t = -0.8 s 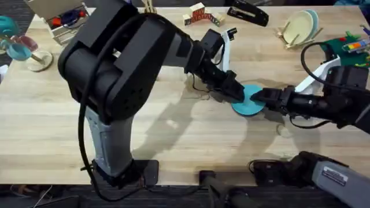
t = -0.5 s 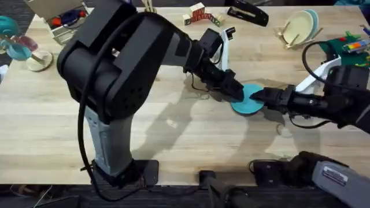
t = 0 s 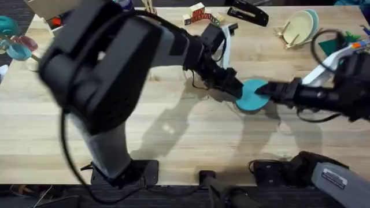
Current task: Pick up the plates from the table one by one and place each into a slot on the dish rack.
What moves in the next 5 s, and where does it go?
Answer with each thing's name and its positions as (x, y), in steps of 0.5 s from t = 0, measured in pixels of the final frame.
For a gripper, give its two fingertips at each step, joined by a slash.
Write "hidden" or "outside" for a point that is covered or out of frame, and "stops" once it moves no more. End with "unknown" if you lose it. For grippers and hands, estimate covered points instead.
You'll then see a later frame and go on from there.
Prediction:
teal plate: (252, 95) (306, 38) (333, 24) (351, 8) (352, 1) (352, 0) (353, 1) (345, 4) (333, 9) (324, 12) (320, 14)
robot's left gripper: (240, 95)/(240, 95) (213, 63)/(213, 63) (183, 46)/(207, 60) (176, 39)/(206, 57) stops
robot's right gripper: (258, 92)/(258, 93) (315, 35)/(315, 35) (353, 17)/(353, 17) outside outside outside outside outside outside (331, 4)/(331, 4) (324, 9)/(324, 9)

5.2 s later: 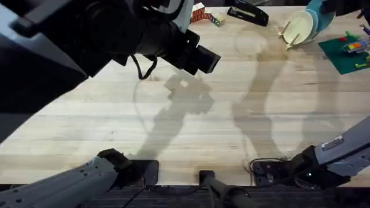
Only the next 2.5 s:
teal plate: (319, 14) (311, 19) (312, 22) stops
robot's right gripper: (324, 9)/(324, 9) (322, 9)/(326, 8) (321, 10)/(326, 8) (334, 1)/outside (328, 7)/(364, 1) (278, 36)/(307, 26)

